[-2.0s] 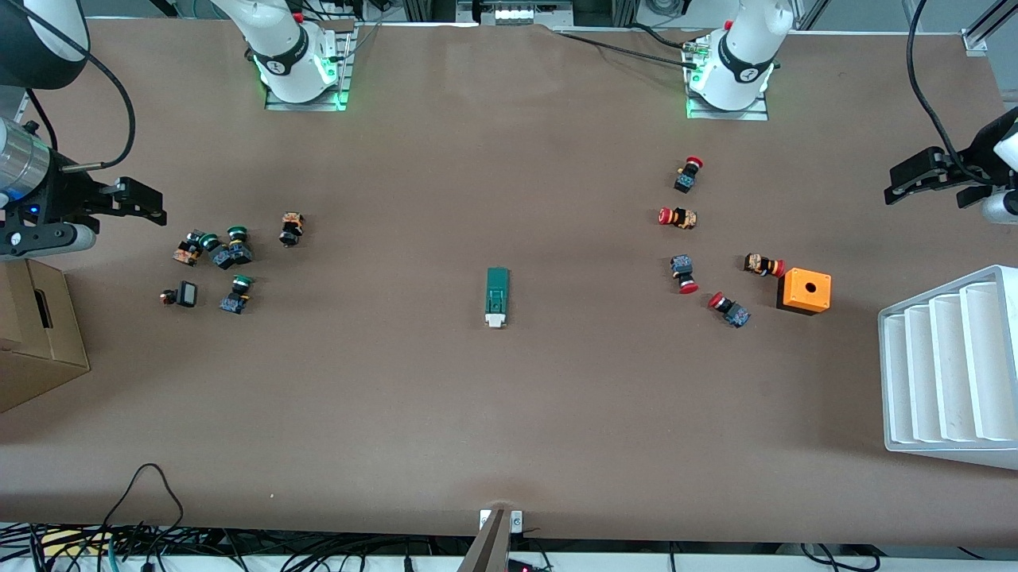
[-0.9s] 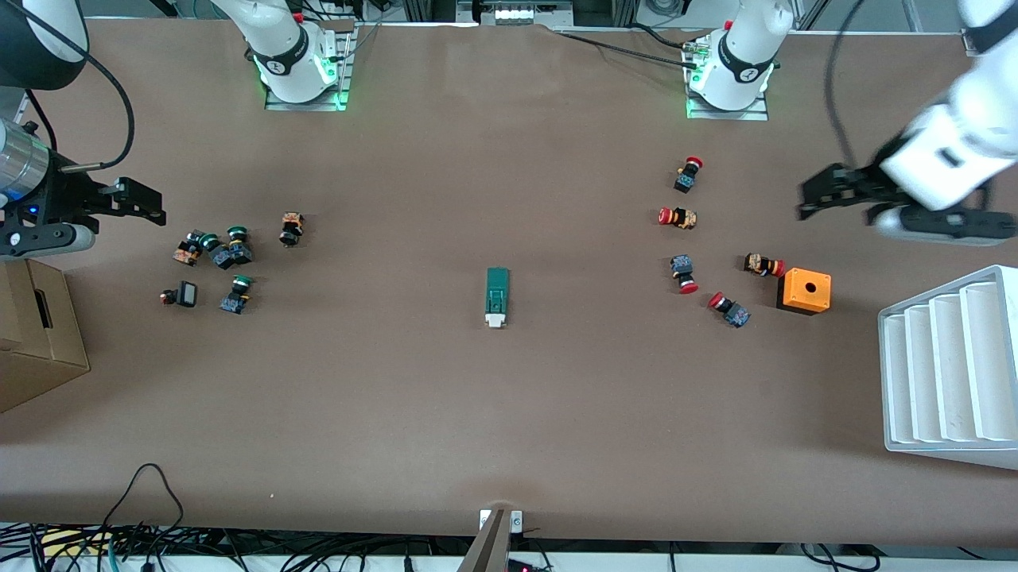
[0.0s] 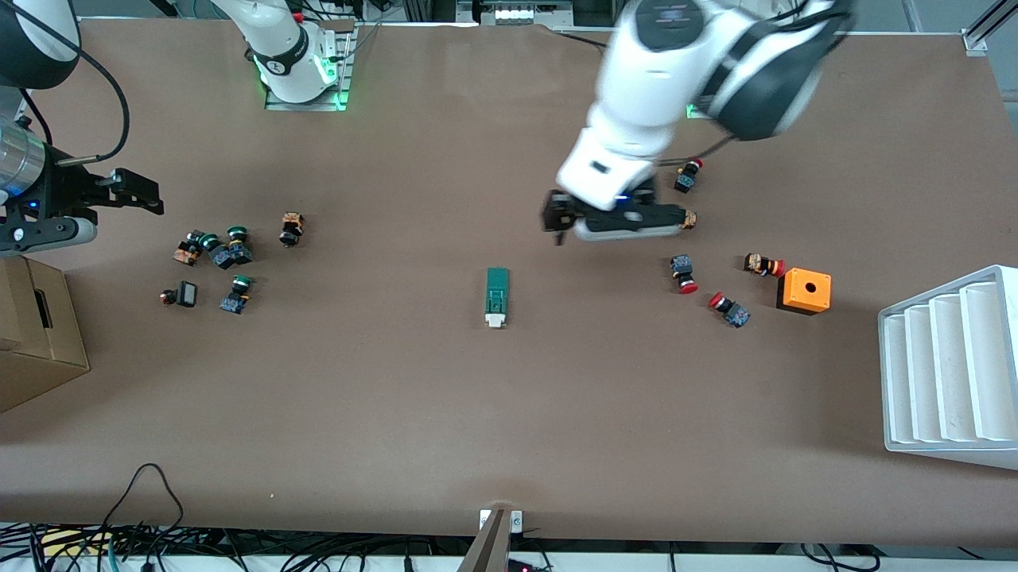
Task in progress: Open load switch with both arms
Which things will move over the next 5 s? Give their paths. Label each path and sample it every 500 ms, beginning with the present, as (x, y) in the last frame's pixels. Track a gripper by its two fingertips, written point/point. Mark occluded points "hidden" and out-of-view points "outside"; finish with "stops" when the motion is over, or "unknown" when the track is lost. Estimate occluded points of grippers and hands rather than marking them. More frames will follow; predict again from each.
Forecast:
robot's left gripper: (556, 240)/(613, 235) (496, 254)/(547, 246) (471, 265)/(518, 259) (463, 278)/(507, 275) (463, 281)/(505, 282) (465, 284)/(506, 288) (483, 296)/(523, 301) (466, 278)/(507, 282) (480, 288)/(520, 292) (483, 290)/(516, 294) (486, 290)/(509, 292)
robot's right gripper: (98, 218)/(159, 209) (101, 218)/(161, 208) (101, 218)/(161, 208) (107, 225)/(166, 214) (157, 290)/(204, 283) (234, 328)/(276, 336) (349, 323)/(383, 352) (384, 318)/(412, 353) (422, 308)/(442, 347) (453, 302)/(465, 345) (471, 311)/(479, 351)

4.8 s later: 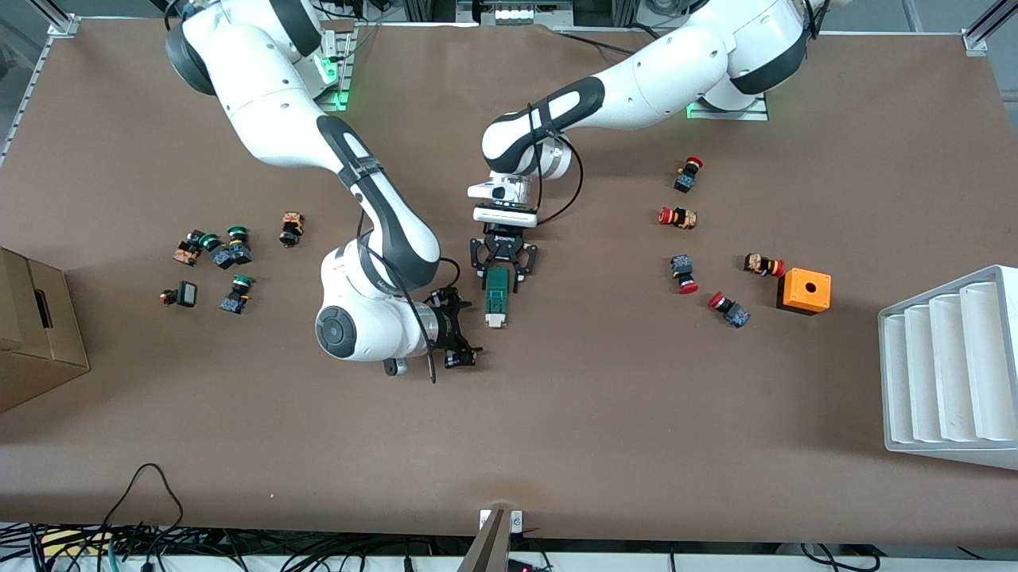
robot's right gripper: (468, 308)/(477, 349) (483, 309)/(489, 345) (489, 308)/(494, 340) (491, 306)/(495, 337) (494, 305)/(497, 328) (495, 310)/(498, 325) (495, 308)/(498, 322) (496, 294)/(499, 307) (496, 290)/(499, 303) stops

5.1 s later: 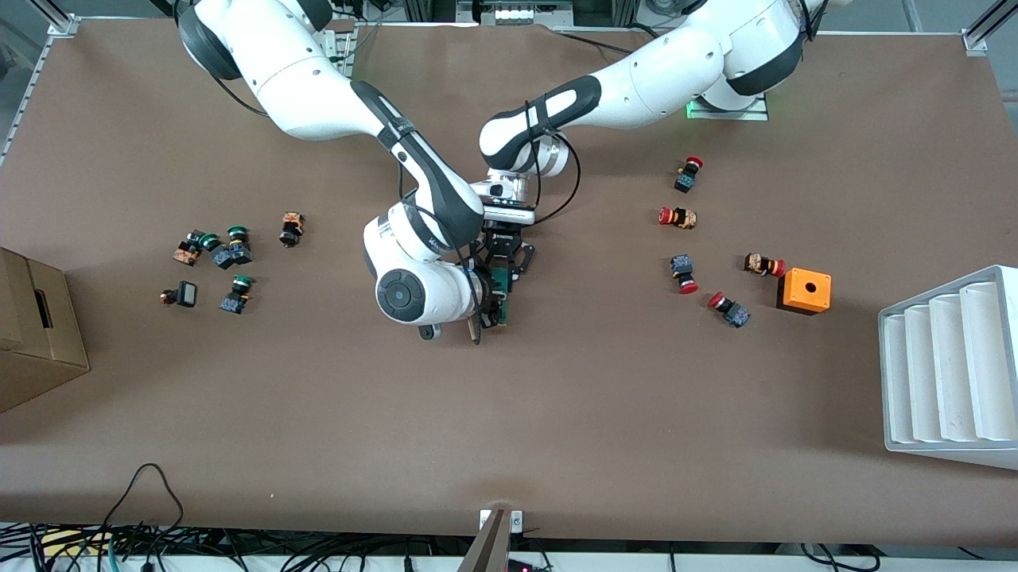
robot's left gripper: (486, 290)/(507, 292) (486, 290)/(507, 292) (486, 290)/(507, 292) (486, 290)/(507, 292) (486, 290)/(507, 292) (486, 290)/(507, 292) (486, 290)/(507, 292) (486, 290)/(507, 292) (479, 286)/(513, 289) (464, 270)/(505, 273) (454, 256)/(498, 257)
robot's right gripper: (496, 286)/(499, 296) (493, 273)/(496, 282) (492, 271)/(495, 281) (492, 278)/(495, 288) (493, 276)/(496, 286) (494, 273)/(497, 280) (495, 275)/(498, 283) (475, 277)/(481, 301) (375, 273)/(404, 311) (246, 250)/(294, 264) (129, 229)/(186, 227)

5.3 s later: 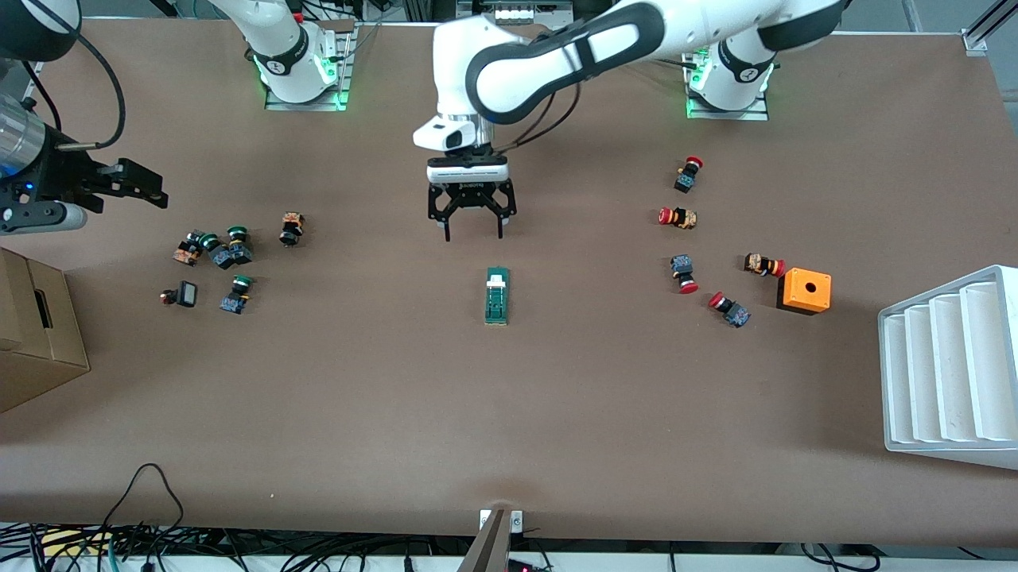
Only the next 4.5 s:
robot's left gripper: (450, 241)/(498, 238) (472, 229)/(529, 225) (559, 241)/(623, 239) (632, 253)/(697, 250) (699, 270)/(762, 262) (715, 260)/(775, 250) (743, 244)/(802, 233) (808, 217)/(870, 210) (855, 201)/(920, 199) (885, 192)/(952, 193)
robot's right gripper: (104, 207)/(163, 203) (94, 211)/(155, 207) (98, 219)/(158, 215) (82, 212)/(145, 207) stops

